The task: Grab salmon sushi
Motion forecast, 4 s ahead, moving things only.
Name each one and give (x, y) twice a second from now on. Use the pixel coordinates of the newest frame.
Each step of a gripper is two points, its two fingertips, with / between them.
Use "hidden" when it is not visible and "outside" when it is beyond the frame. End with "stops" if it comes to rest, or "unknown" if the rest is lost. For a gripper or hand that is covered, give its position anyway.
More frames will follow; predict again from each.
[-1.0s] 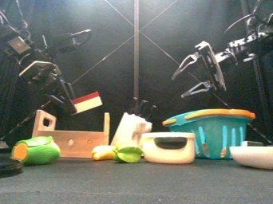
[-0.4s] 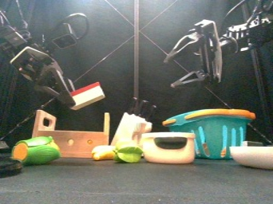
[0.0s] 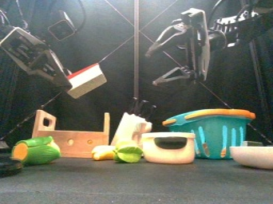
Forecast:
salmon sushi toy: (86, 81) (89, 73) (91, 80) (103, 79) (106, 79) (107, 79) (107, 80) stops
left gripper: (72, 88)/(72, 80) (75, 74)/(70, 79) (76, 82)/(71, 86) (89, 81)/(83, 86) (93, 81)/(87, 86) (93, 81)/(87, 86) (94, 82)/(88, 87) stops
right gripper: (146, 56)/(154, 83) (122, 50)/(127, 77) (115, 45)/(120, 72) (105, 52)/(112, 76) (98, 56)/(107, 78) (99, 61)/(107, 78) (99, 64)/(107, 78) (99, 66)/(107, 78) (99, 68)/(107, 79)

